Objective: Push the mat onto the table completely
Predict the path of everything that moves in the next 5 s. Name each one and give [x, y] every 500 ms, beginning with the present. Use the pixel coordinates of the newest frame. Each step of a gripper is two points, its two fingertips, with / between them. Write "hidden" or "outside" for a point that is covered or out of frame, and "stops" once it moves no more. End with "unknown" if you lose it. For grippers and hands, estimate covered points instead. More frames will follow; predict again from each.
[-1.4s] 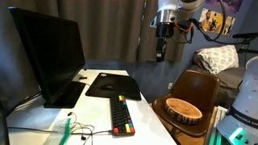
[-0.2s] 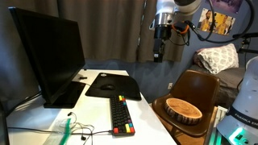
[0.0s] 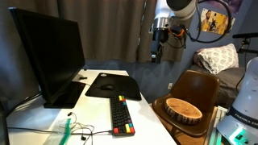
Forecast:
gripper: [158, 63]/[154, 63] [153, 66]/[150, 65] [146, 63]/[144, 60] [148, 65]/[145, 61] [148, 65]/[144, 61] [148, 65]/[144, 61] [146, 68]/[142, 65] [144, 76]/[139, 72] [142, 82]/[138, 77] [139, 85]/[135, 79] [134, 82]/[133, 79]

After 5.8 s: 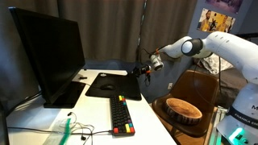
gripper: [130, 75]/[130, 75] [127, 74]/[127, 74] [129, 72]/[129, 72] [130, 74]/[130, 74] [127, 74]/[127, 74] [127, 74]/[127, 73] [128, 73]/[128, 73] [129, 74]/[127, 74] [135, 72]/[130, 72] [136, 70]/[131, 70] [134, 67]/[129, 67]

